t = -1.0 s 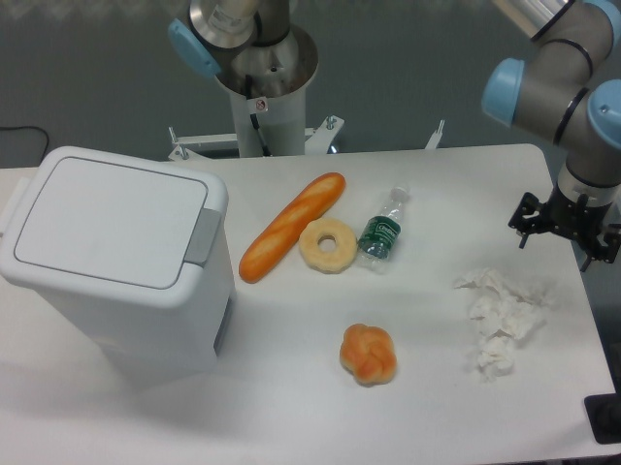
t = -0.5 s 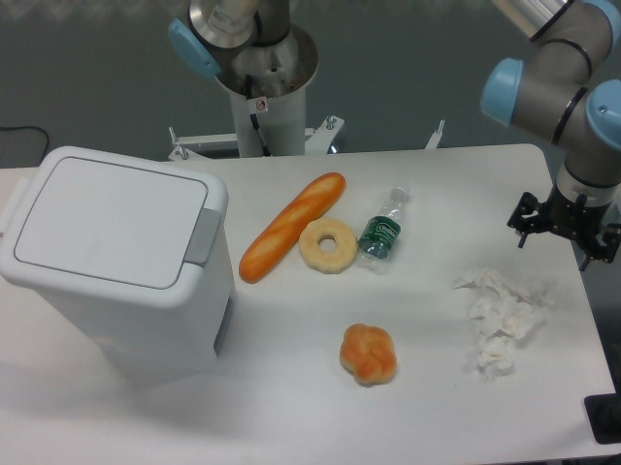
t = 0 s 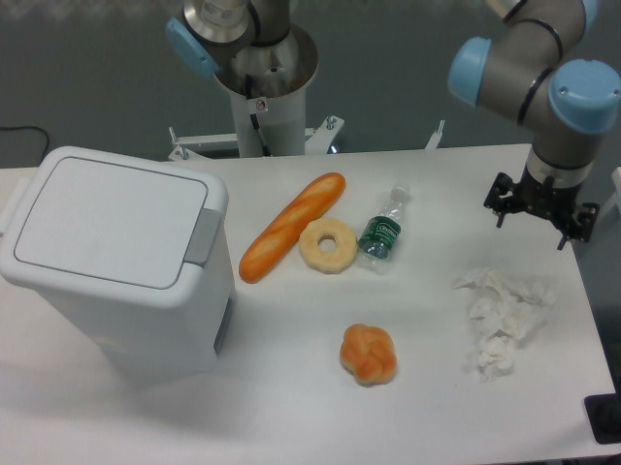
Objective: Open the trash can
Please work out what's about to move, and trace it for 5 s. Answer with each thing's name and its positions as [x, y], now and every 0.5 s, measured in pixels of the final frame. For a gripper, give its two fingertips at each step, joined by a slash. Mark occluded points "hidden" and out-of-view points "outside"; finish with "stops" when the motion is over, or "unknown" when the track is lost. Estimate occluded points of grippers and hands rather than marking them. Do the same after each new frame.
gripper: [566, 245]/[509, 224] [549, 239]/[493, 220] [515, 240]/[457, 223] [448, 253]/[387, 241] [379, 251]/[343, 245] [311, 236]/[301, 235] [264, 231]/[260, 231] [231, 243]/[226, 242] [220, 250]/[215, 249] stops

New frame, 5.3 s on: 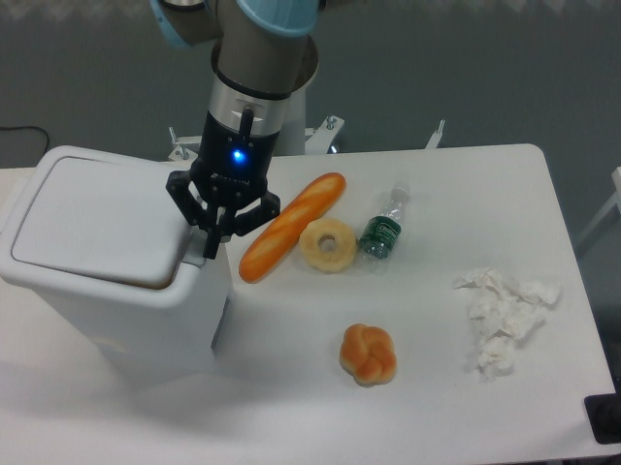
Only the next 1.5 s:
white trash can: [118, 256] [117, 250] [116, 245] [115, 240]
gripper: [217, 251]/[212, 250] [219, 254]/[214, 252] [271, 256]/[200, 240] [426, 281]/[360, 267]

